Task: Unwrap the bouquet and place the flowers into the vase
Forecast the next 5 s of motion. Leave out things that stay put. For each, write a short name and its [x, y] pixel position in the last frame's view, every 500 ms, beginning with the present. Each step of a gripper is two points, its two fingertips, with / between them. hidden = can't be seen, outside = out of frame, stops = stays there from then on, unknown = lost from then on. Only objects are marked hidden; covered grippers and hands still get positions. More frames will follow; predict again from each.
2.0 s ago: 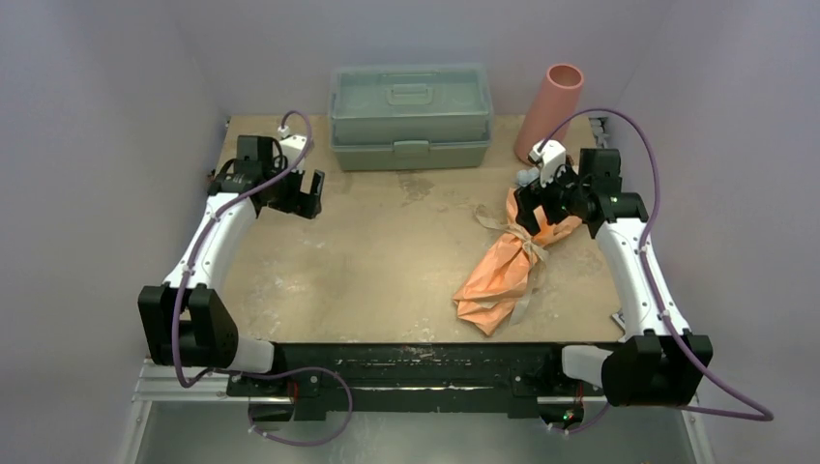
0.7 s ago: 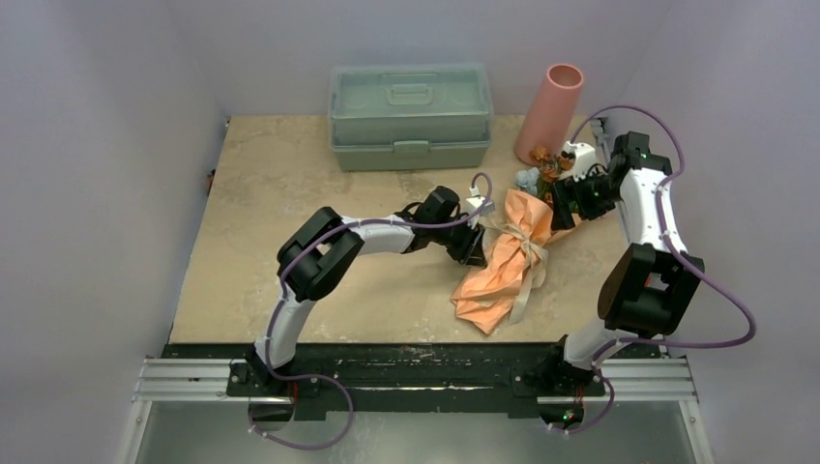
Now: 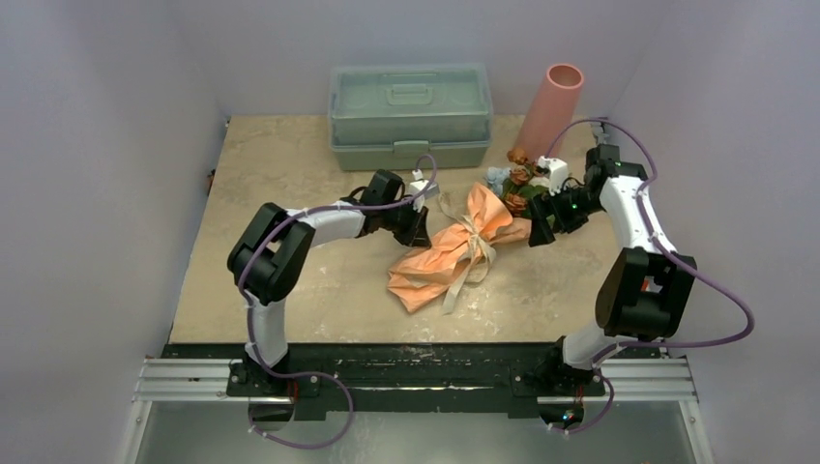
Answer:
bouquet in orange paper: [474, 235] [444, 235] stops
beige ribbon: [470, 249] [432, 252] [432, 254] [433, 255] [433, 255] [434, 257] [435, 256] [434, 256] [434, 260] [434, 258] [437, 253]
robot's left gripper: [432, 246]/[432, 246] [392, 241]/[396, 248] [412, 204]/[418, 223] [432, 259]/[440, 278] [425, 262]/[433, 274] [429, 267]/[429, 268] [443, 260]/[443, 260] [418, 236]/[428, 250] [443, 236]/[446, 260] [444, 245]/[444, 260] [448, 231]/[448, 231]
robot's right gripper: [529, 243]/[551, 231] [503, 248]/[520, 236] [485, 236]/[499, 226] [469, 225]/[483, 215] [454, 219]/[465, 211] [456, 228]/[467, 221] [455, 236]/[465, 229] stops

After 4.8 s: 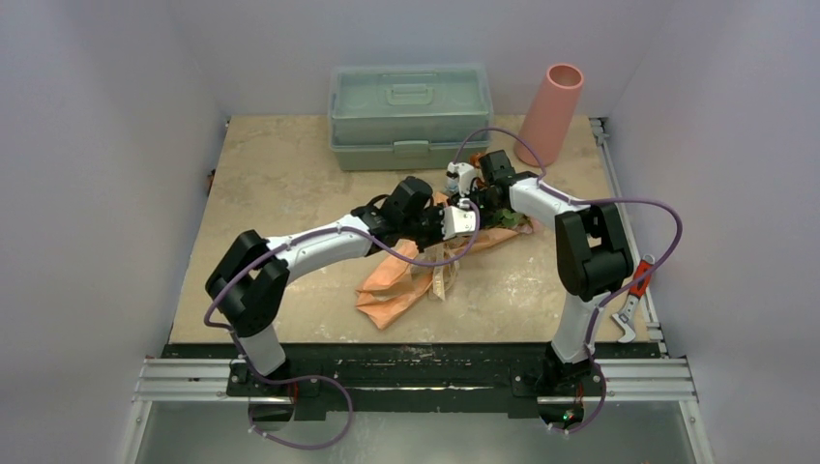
beige ribbon: [437, 254] [437, 251] [431, 235] [424, 217] [413, 203] [399, 214] [387, 233] stops
robot's left gripper: [449, 237]/[449, 238] [444, 224]/[444, 224] [432, 193]/[432, 193] [412, 146]/[412, 146] [373, 99]/[373, 99] [327, 108]/[327, 108] [302, 185]/[303, 185] [339, 169]/[354, 186] [345, 172]/[361, 190] [339, 168]/[357, 186] [338, 171]/[356, 189]
robot's right gripper: [452, 237]/[462, 231] [452, 237]/[462, 230] [451, 236]/[460, 229] [451, 236]/[460, 229] [451, 236]/[460, 229] [451, 236]/[460, 229] [450, 235]/[461, 227] [445, 226]/[457, 214] [455, 271]/[464, 257] [443, 276]/[454, 264] [449, 247]/[449, 247]

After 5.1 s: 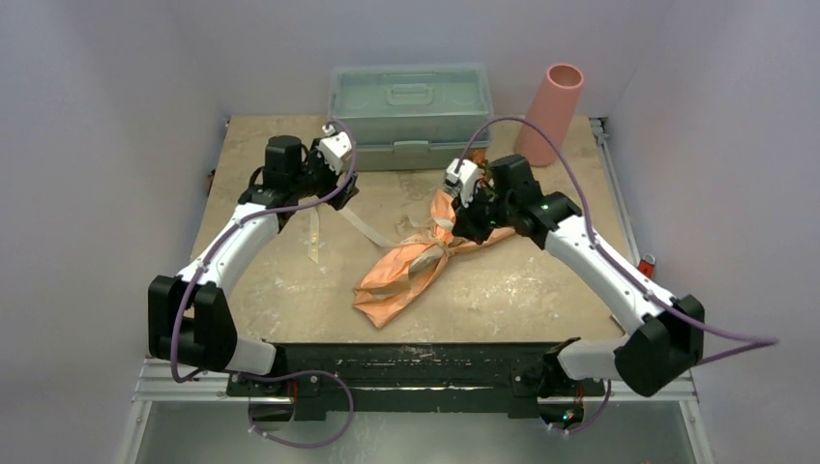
beige ribbon: [388, 236] [420, 228] [442, 237] [443, 245] [461, 252] stops
robot's left gripper: [340, 172]/[358, 189] [377, 189]/[389, 213] [407, 226]/[410, 240] [414, 230]/[414, 237] [426, 230]/[425, 236] [437, 228]/[436, 233] [437, 238]/[435, 243] [436, 242]/[435, 245] [432, 229]/[432, 229] [420, 213]/[420, 213] [421, 214]/[421, 214]
robot's right gripper: [453, 231]/[453, 231] [520, 155]/[520, 155] [609, 163]/[609, 163] [592, 232]/[592, 232] [526, 243]/[553, 229] [483, 226]/[495, 216] [462, 224]/[469, 218] [460, 232]/[466, 227] [462, 237]/[468, 232] [463, 237]/[469, 232] [461, 228]/[473, 218]

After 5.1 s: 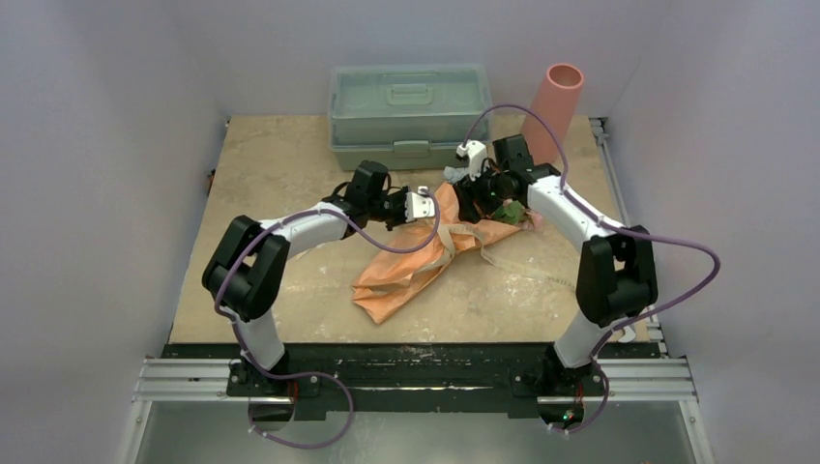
beige ribbon: [459, 250] [459, 250] [459, 250] [459, 250] [459, 250] [459, 250] [459, 250] [464, 251] [471, 252] stops
robot's right gripper: [460, 218]/[475, 204] [448, 223]/[461, 212] [436, 237]/[445, 231] [445, 224]/[446, 223] [440, 228]/[446, 224] [435, 233]/[442, 229] [433, 232]/[438, 230] [436, 232]/[436, 232] [468, 234]/[468, 234] [489, 257]/[496, 250] [439, 230]/[446, 221]

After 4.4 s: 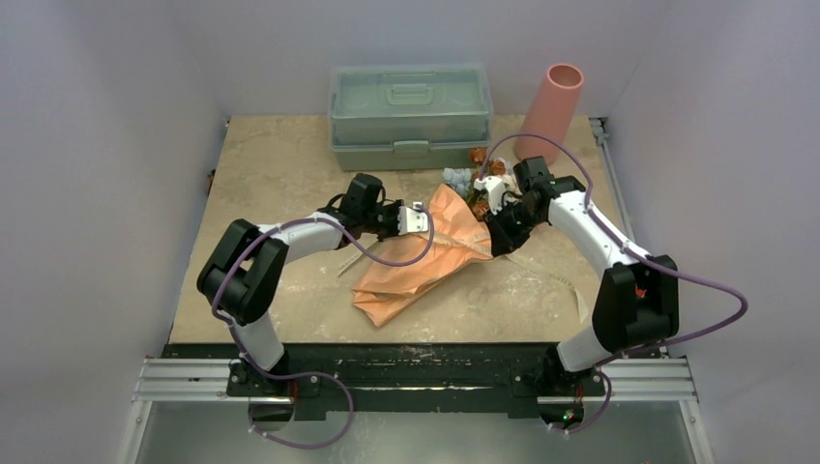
beige ribbon: [475, 253] [476, 252] [476, 252] [481, 254] [489, 261] [495, 268] [497, 269] [497, 270] [493, 267] [488, 263] [483, 258]
robot's left gripper: [410, 226]/[410, 226] [414, 229]/[414, 229] [415, 230]/[415, 230] [414, 229]/[414, 229] [413, 230]/[413, 230] [412, 232]/[412, 232] [413, 232]/[413, 232] [413, 230]/[413, 230] [408, 199]/[414, 223] [423, 162]/[433, 194] [434, 171]/[434, 171]
robot's right gripper: [491, 254]/[493, 252] [446, 229]/[455, 220] [435, 233]/[435, 233] [480, 215]/[480, 215] [531, 275]/[531, 275] [545, 313]/[554, 296] [546, 279]/[559, 266] [556, 276]/[559, 273] [540, 223]/[540, 223] [449, 171]/[449, 171] [429, 169]/[429, 168]

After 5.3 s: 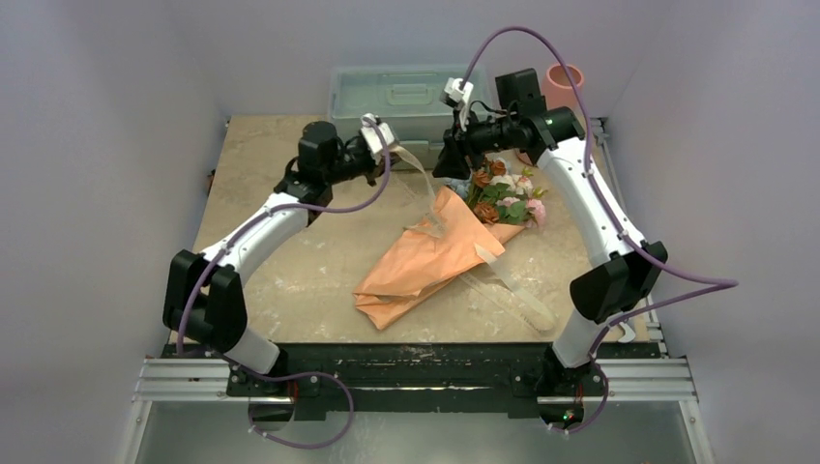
beige ribbon: [470, 249] [432, 240] [419, 237] [407, 234] [405, 233] [405, 233] [406, 234] [407, 233] [394, 206] [377, 168] [379, 132]
robot's left gripper: [405, 156]/[405, 156] [317, 115]/[317, 115] [285, 113]/[285, 113] [253, 126]/[253, 126] [254, 131]/[254, 131] [256, 128]/[256, 128] [257, 125]/[257, 125] [269, 130]/[269, 130] [289, 147]/[289, 147] [296, 161]/[318, 178] [333, 143]/[355, 167]
robot's right gripper: [434, 172]/[439, 158] [463, 196]/[471, 184] [473, 219]/[481, 207] [465, 218]/[473, 206] [393, 219]/[400, 207] [387, 231]/[393, 219] [391, 229]/[394, 223] [385, 224]/[385, 224] [352, 131]/[352, 131] [341, 89]/[341, 89] [362, 1]/[362, 1]

